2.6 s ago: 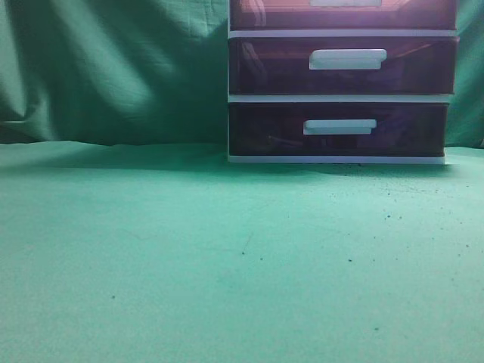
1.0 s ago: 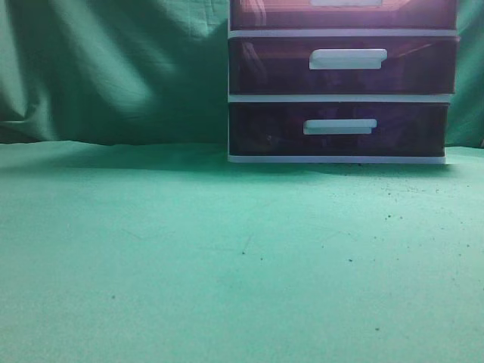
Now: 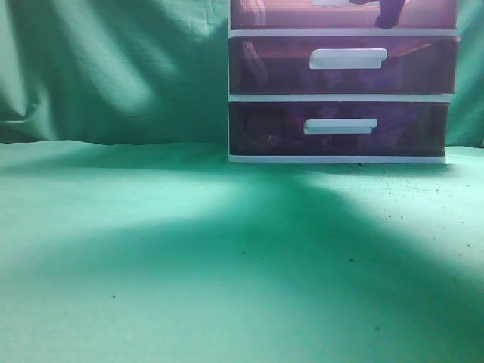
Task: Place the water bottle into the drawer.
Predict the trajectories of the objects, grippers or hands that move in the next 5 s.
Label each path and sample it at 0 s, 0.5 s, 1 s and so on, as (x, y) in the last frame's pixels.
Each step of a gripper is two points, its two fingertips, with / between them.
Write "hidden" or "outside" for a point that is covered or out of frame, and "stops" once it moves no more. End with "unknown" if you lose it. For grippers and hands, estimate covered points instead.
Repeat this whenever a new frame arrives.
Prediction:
translucent purple drawer with white handle: (343, 11) (348, 8) (353, 5) (357, 4) stops
clear plastic water bottle: hidden (3, 4) (10, 2) (14, 2) hidden hidden (258, 2) (269, 4) (289, 4) (320, 5) (349, 7)
right gripper: (380, 26)/(352, 2) (395, 25)/(393, 2) (424, 20)/(425, 2) (443, 18)/(446, 2) (445, 20)/(449, 2) (445, 20)/(449, 2) (445, 21)/(449, 2) (445, 22)/(449, 2) stops

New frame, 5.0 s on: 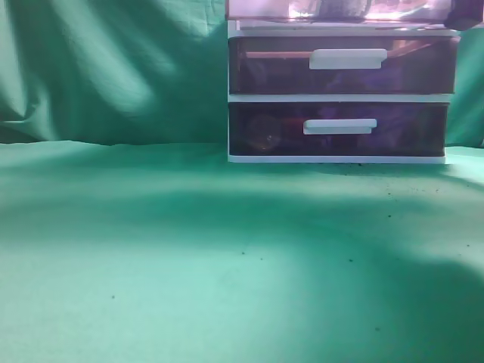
translucent purple drawer with white handle: (358, 7) (356, 4) (351, 7) (346, 10) stops
clear plastic water bottle: (349, 7) (341, 6) (334, 10) (329, 16) stops
right gripper: (447, 26)/(452, 5) (427, 13)/(432, 1) (406, 23)/(406, 1) (390, 29)/(373, 2) (377, 33)/(347, 18) (367, 22)/(345, 17) (362, 7)/(350, 2) outside outside outside outside

